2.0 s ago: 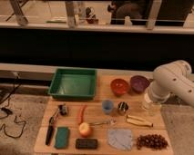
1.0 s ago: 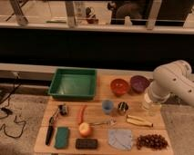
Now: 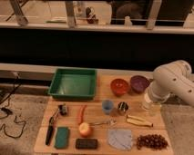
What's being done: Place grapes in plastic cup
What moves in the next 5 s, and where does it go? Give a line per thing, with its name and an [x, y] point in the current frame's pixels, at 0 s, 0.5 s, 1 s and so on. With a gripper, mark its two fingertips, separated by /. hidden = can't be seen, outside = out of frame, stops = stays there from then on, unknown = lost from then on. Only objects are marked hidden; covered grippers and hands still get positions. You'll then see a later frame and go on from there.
robot's right gripper: [152, 113]/[146, 91] [152, 113]/[146, 91] [152, 113]/[146, 91] [152, 113]/[146, 91] [152, 113]/[146, 91] [152, 113]/[146, 91] [152, 113]/[146, 91] [148, 115]/[143, 93] [148, 123]/[144, 98] [151, 127]/[148, 103] [154, 133]/[152, 109]

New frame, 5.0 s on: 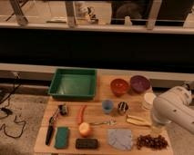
bunch of dark red grapes: [152, 142] [152, 142] [152, 142] [152, 142] [152, 142] [152, 142] [152, 142] [152, 142] [152, 142] [151, 142] [148, 143]
robot's right gripper: [154, 133]/[152, 109] [156, 135]/[154, 110] [156, 138]/[155, 113] [161, 144]/[160, 119] [161, 146]/[158, 121] [163, 149]/[160, 124] [163, 151]/[160, 126] [163, 152]/[159, 128] [161, 149]/[158, 132] [160, 141]/[159, 138] [158, 138]/[157, 136]

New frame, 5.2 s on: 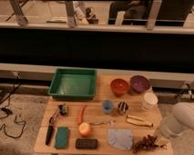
bunch of dark red grapes: [147, 144] [147, 141] [147, 138] [147, 136] [146, 134] [146, 133] [142, 128] [133, 117] [129, 113] [126, 112] [119, 109]
robot's right gripper: [156, 137]/[156, 135] [156, 136]/[155, 134] [154, 133]/[154, 131] [151, 131]/[150, 130] [150, 127]/[149, 125] [150, 127]/[149, 125] [148, 124]/[148, 122] [138, 109]/[137, 107] [133, 108]/[133, 106] [132, 108]/[132, 106] [120, 104]/[120, 102]

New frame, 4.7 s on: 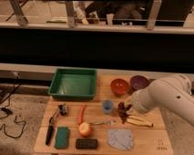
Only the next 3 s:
bunch of dark red grapes: [123, 112] [116, 107] [112, 101] [109, 98] stops
robot's right gripper: [128, 107]/[127, 105] [119, 101]/[118, 100] [114, 95]/[113, 93] [111, 93]/[110, 92] stops

